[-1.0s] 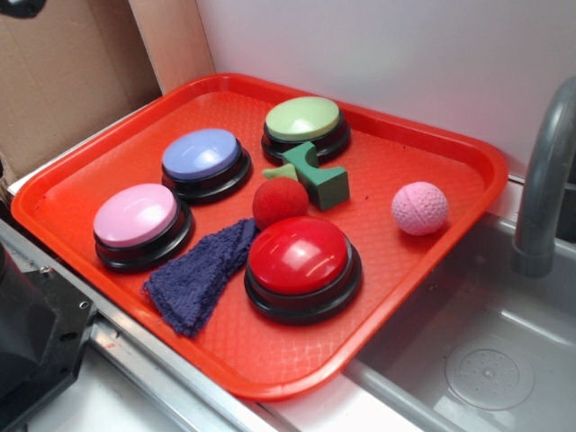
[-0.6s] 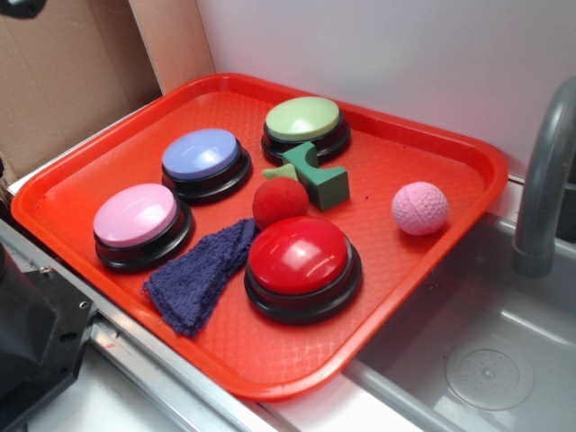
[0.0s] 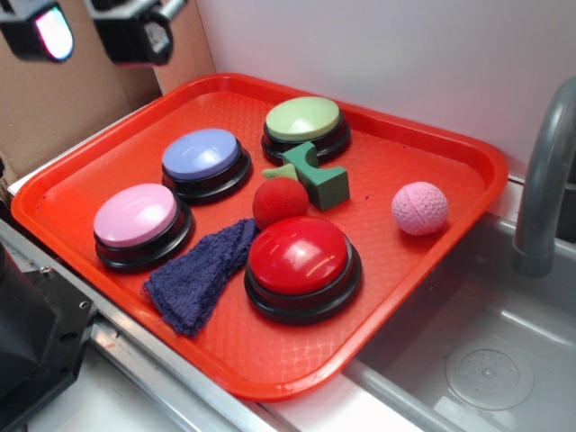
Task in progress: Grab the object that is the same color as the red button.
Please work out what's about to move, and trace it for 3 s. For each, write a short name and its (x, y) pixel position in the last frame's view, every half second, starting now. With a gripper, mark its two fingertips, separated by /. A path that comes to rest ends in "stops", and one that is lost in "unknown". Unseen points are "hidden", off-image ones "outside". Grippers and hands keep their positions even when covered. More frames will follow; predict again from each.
red plush apple with green leaf: (280, 200) (280, 200) (280, 200) (279, 200) (272, 194) (230, 148) (168, 83)
robot's right gripper: (67, 64)/(145, 63) (161, 139)/(244, 129) (217, 190)/(294, 182) (245, 216)/(316, 211) (259, 218)/(313, 217) (238, 157)/(282, 161) (173, 101)/(210, 108)

